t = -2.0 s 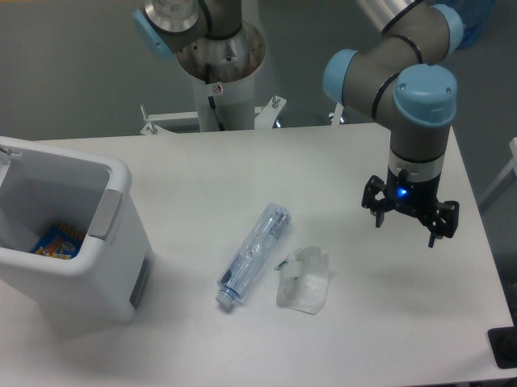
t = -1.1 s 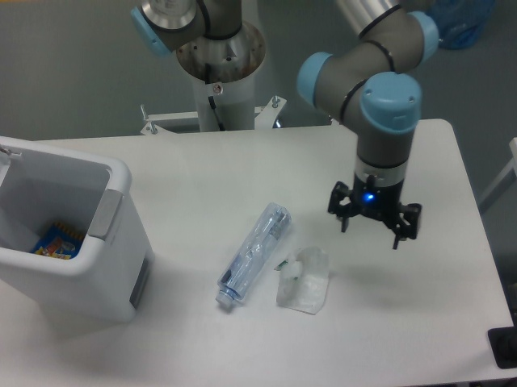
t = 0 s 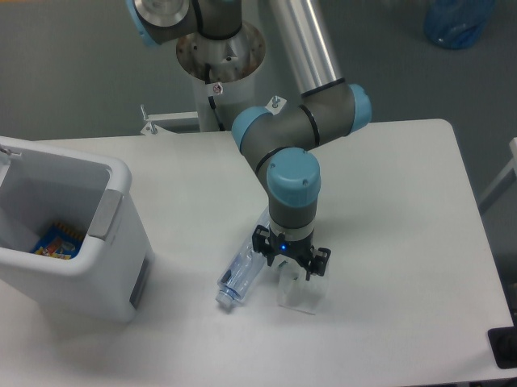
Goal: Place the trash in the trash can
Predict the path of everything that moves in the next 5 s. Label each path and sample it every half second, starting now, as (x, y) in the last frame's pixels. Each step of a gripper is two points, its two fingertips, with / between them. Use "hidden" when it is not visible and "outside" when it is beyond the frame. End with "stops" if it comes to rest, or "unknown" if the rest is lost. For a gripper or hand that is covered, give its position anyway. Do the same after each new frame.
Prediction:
clear plastic bag: (304, 280) (299, 288) (294, 297) (251, 281) (162, 234) (61, 203) (82, 235) stops
gripper: (301, 275)/(281, 267) (294, 281)/(287, 279) (286, 290)/(286, 290) (238, 283)/(238, 283) (130, 220)/(130, 220) (33, 194)/(1, 176) (48, 192)/outside (147, 210)/(80, 182) (248, 260)/(187, 241) (277, 291)/(224, 277) (275, 307)/(229, 291)

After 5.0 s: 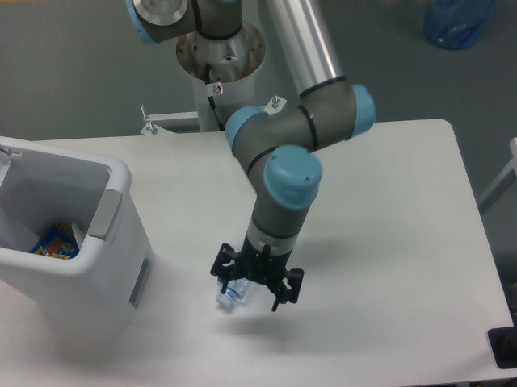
clear plastic bottle: (254, 255) (254, 255) (255, 254) (252, 253) (253, 248) (262, 244) (244, 240) (173, 210) (78, 184) (39, 196) (72, 208)
gripper: (275, 307)/(229, 291) (253, 317)/(212, 299) (244, 313)/(205, 295) (233, 305)/(216, 296) (229, 302)/(220, 298) (250, 303)/(239, 300) (246, 291)/(232, 288) (162, 254)/(144, 245) (12, 179)/outside outside outside

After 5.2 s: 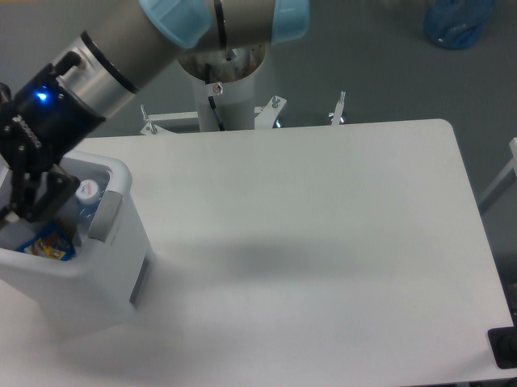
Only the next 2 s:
clear plastic bottle: (86, 213) (76, 245) stops
gripper: outside (129, 251)/(71, 201) (273, 263)/(220, 227) (423, 265)/(370, 249) (434, 261)/(385, 243)

